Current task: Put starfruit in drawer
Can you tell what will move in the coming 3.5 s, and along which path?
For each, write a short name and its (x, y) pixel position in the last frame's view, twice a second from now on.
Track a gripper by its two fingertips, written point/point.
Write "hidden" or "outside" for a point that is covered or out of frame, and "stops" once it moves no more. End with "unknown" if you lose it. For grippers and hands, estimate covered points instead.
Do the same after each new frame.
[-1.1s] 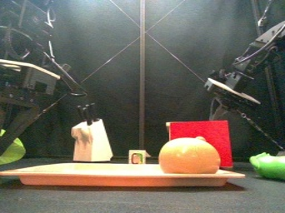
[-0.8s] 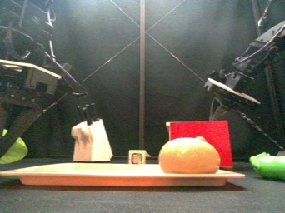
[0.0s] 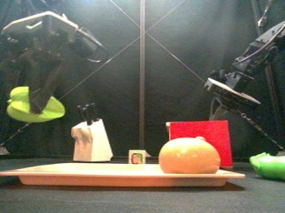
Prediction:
green starfruit: (36, 106) (114, 79) (162, 92) (179, 105) (187, 114) hidden hidden hidden
left gripper: (36, 113)/(32, 106) (116, 82)/(109, 81) (166, 98)/(158, 95) (183, 109)/(174, 107) (190, 119)/(182, 116) (193, 122)/(183, 120) (195, 123)/(181, 121) (197, 124)/(179, 123)

